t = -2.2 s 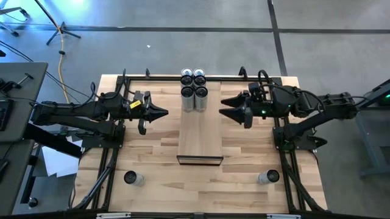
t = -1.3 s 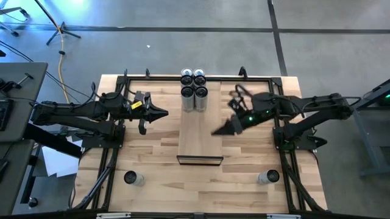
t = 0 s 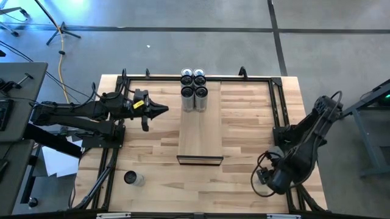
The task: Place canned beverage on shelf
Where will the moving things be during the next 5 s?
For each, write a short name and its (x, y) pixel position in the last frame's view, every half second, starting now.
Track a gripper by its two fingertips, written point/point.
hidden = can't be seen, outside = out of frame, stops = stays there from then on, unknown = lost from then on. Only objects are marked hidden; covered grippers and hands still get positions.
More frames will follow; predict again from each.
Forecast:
silver beverage can with black top: (269, 177) (269, 177) (269, 177) (266, 179) (248, 162) (218, 130) (205, 123) (206, 120) (206, 121) (209, 126) (211, 126)
robot's left gripper: (169, 108)/(169, 108) (169, 108)/(169, 108) (169, 108)/(169, 108) (168, 108)/(168, 108) (150, 97)/(150, 97) (145, 95)/(145, 96) (156, 103)/(156, 105) (181, 123)/(180, 131) (194, 121)/(195, 131) (198, 127)/(198, 129) (203, 132)/(203, 132)
robot's right gripper: (267, 177)/(281, 172) (265, 176)/(280, 173) (262, 178)/(277, 175) (263, 182)/(273, 178) (257, 168)/(265, 164) (221, 127)/(228, 121) (210, 124)/(217, 117) (211, 121)/(216, 113) (211, 121)/(216, 113) (212, 129)/(217, 120) (213, 128)/(219, 120)

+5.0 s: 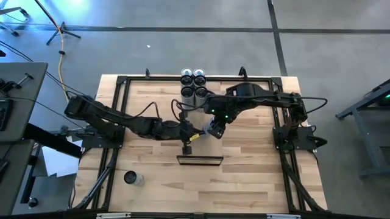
robot's left gripper: (203, 132)/(203, 132) (204, 132)/(204, 132) (198, 129)/(198, 129) (188, 125)/(188, 125) (173, 128)/(173, 128) (171, 124)/(171, 124) stops
robot's right gripper: (213, 128)/(219, 120) (209, 130)/(217, 119) (211, 129)/(218, 118) (221, 131)/(226, 119) (227, 136)/(231, 121) (240, 138)/(244, 126) (227, 126)/(222, 110) (219, 129)/(211, 115) (218, 129)/(209, 116) (218, 130)/(208, 117) (217, 131)/(208, 119)

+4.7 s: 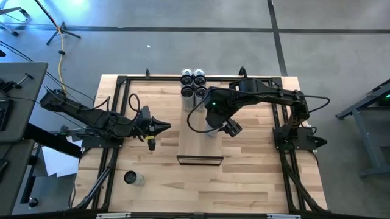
robot's left gripper: (171, 126)/(171, 126) (170, 126)/(170, 126) (167, 119)/(167, 119) (164, 115)/(164, 115) stops
robot's right gripper: (217, 130)/(208, 118) (216, 130)/(208, 120) (211, 127)/(210, 116) (211, 120)/(215, 110) (210, 121)/(215, 110) (209, 122)/(214, 111) (208, 122)/(213, 111) (208, 122)/(212, 111) (206, 123)/(212, 110) stops

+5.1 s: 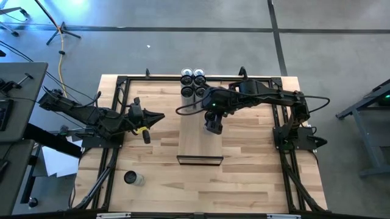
robot's right gripper: (206, 124)/(210, 107) (205, 124)/(206, 106) (211, 135)/(201, 117) (216, 128)/(205, 113) (213, 126)/(201, 110) (211, 126)/(199, 110) (208, 126)/(198, 109) (211, 129)/(200, 113) (210, 127)/(201, 115) (204, 118)/(202, 107) (202, 116)/(204, 105)

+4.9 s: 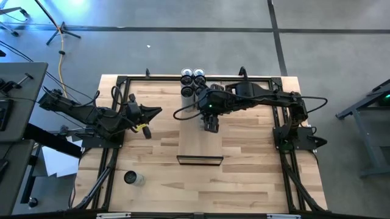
robot's right gripper: (202, 116)/(204, 105) (203, 116)/(206, 105) (203, 117)/(206, 105) (203, 118)/(206, 106) (203, 118)/(206, 106) (203, 118)/(206, 106) (202, 119)/(206, 104) (199, 119)/(204, 103) (195, 113)/(199, 95) (210, 132)/(209, 114) (228, 135)/(231, 117)

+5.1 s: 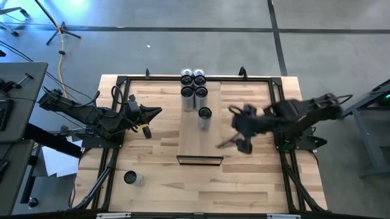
silver beverage can with black top: (205, 119) (205, 119) (205, 119) (205, 119) (204, 118) (202, 117) (200, 115) (198, 114) (195, 112) (193, 110) (192, 109)
robot's left gripper: (162, 109)/(162, 109) (162, 109)/(162, 109) (162, 109)/(162, 109) (164, 118)/(164, 118) (165, 115)/(165, 115) stops
robot's right gripper: (231, 140)/(234, 124) (217, 142)/(219, 138) (214, 131)/(214, 131) (210, 126)/(210, 126) (211, 125)/(211, 125) (209, 121)/(209, 121) (204, 119)/(204, 119) (201, 121)/(201, 121) (202, 115)/(202, 115) (200, 114)/(200, 114) (199, 113)/(199, 113)

